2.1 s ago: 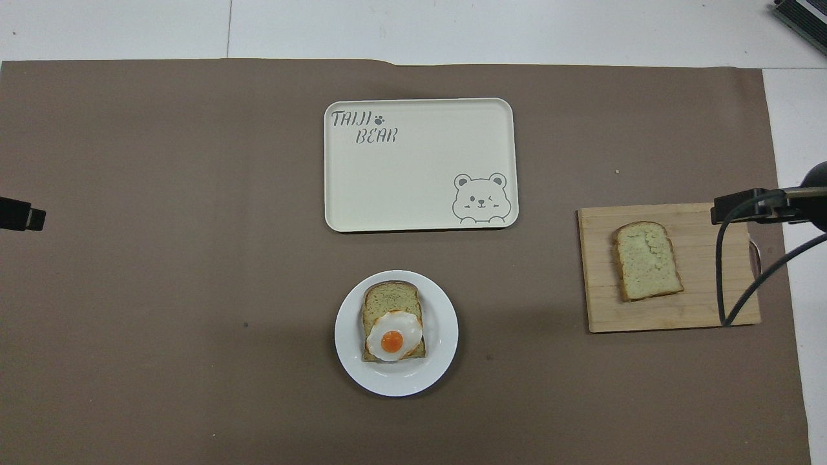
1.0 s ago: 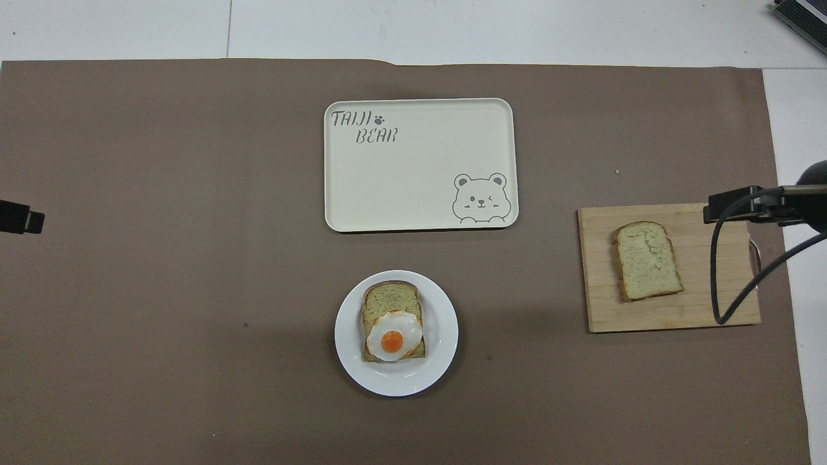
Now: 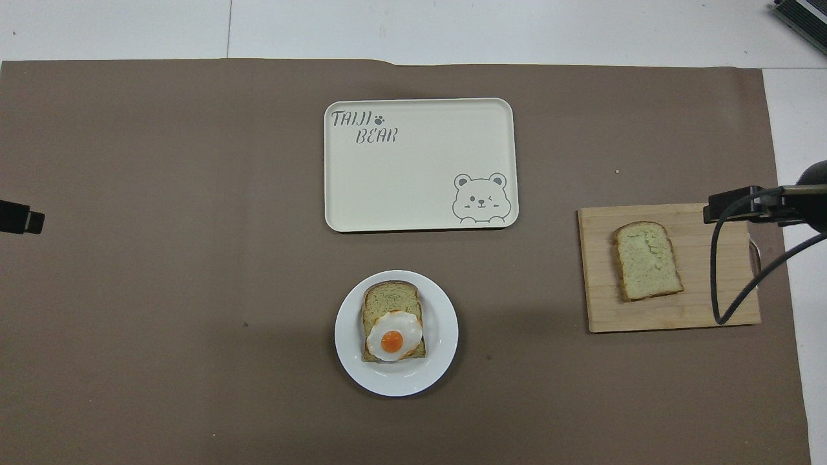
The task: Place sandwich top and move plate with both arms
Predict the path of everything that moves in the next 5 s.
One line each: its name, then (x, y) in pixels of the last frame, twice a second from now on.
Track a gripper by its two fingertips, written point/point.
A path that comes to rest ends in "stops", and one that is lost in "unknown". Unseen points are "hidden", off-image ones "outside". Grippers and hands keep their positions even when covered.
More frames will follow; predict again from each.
plain bread slice: (647, 261) (647, 261) (647, 261) (647, 261) (647, 261) (647, 261) (647, 261) (647, 261) (647, 261) (649, 251) (617, 242)
robot's left gripper: (33, 222)/outside (31, 225)/outside (36, 227)/outside (79, 232)/(9, 220) (180, 262)/(139, 247) (274, 297)/(242, 280) (322, 325)/(296, 310) (331, 330)/(314, 320) (333, 322)/(316, 317) (321, 314)/(303, 313) (324, 315)/(305, 314)
robot's right gripper: (785, 218)/(715, 214) (790, 221)/(721, 217) (779, 222)/(712, 218) (760, 208)/(697, 205) (728, 206)/(673, 205) (709, 233)/(662, 234) (702, 256)/(675, 258) (680, 264)/(660, 265) (672, 264)/(665, 265) (677, 252)/(674, 252) (655, 246)/(652, 245)

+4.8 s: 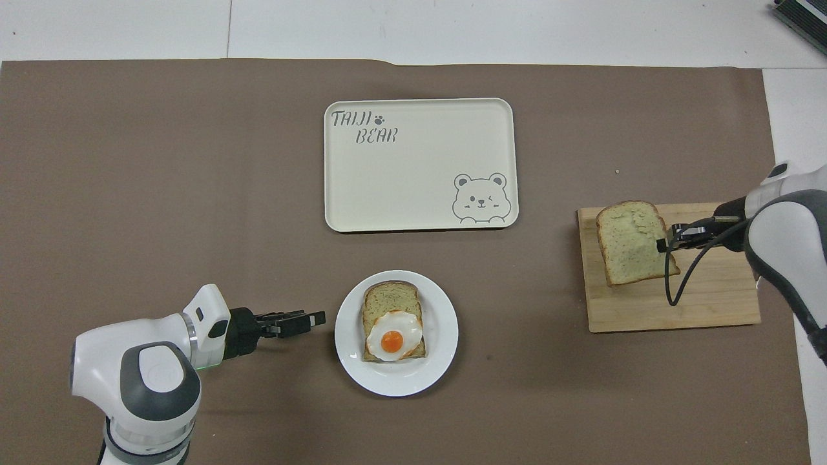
plain bread slice: (634, 243) (576, 241) (476, 262) (411, 286) (392, 309) (392, 325) (396, 325) (400, 325) (404, 325) (401, 259) (400, 204)
round white plate: (397, 333) (397, 333) (397, 333) (397, 333) (397, 333) (397, 333) (398, 333) (401, 333) (403, 333) (403, 267) (403, 211)
bread slice with egg topping: (393, 322) (393, 322) (393, 322) (393, 322) (393, 322) (393, 322) (394, 322) (397, 322) (400, 322) (398, 256) (398, 201)
robot's left gripper: (324, 315)/(305, 314) (325, 317)/(307, 316) (319, 312)/(301, 312) (319, 312)/(300, 312) (320, 313)/(301, 313) (327, 316)/(309, 315) (344, 321)/(330, 320) (354, 329)/(345, 327) (356, 323)/(355, 322) (351, 253)/(350, 253) (358, 190)/(357, 190)
robot's right gripper: (663, 246)/(660, 246) (609, 242)/(607, 242) (511, 261)/(509, 261) (437, 291)/(434, 291) (420, 325)/(417, 325) (432, 327)/(410, 324) (463, 295)/(420, 294) (555, 248)/(506, 250) (672, 213)/(613, 217) (768, 218)/(699, 221) (785, 221)/(713, 224)

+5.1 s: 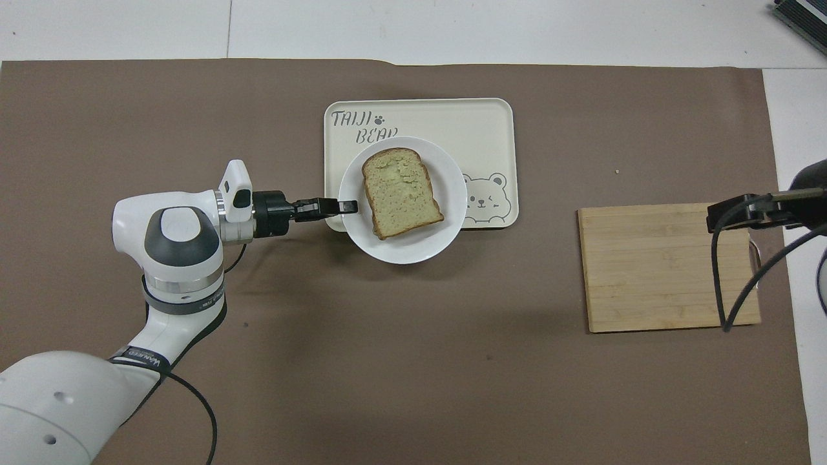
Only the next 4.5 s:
plain bread slice: (401, 194) (419, 152) (430, 168) stops
round white plate: (403, 200) (421, 161) (428, 177) stops
bread slice with egg topping: (398, 191) (416, 152) (424, 168) stops
robot's left gripper: (362, 172)/(361, 173) (374, 162)/(372, 163) (386, 177)/(384, 177) (371, 174)/(355, 175) (280, 136)/(241, 130) (119, 157)/(61, 137) (49, 190)/outside (38, 203)/outside (41, 225)/outside (34, 238)/outside

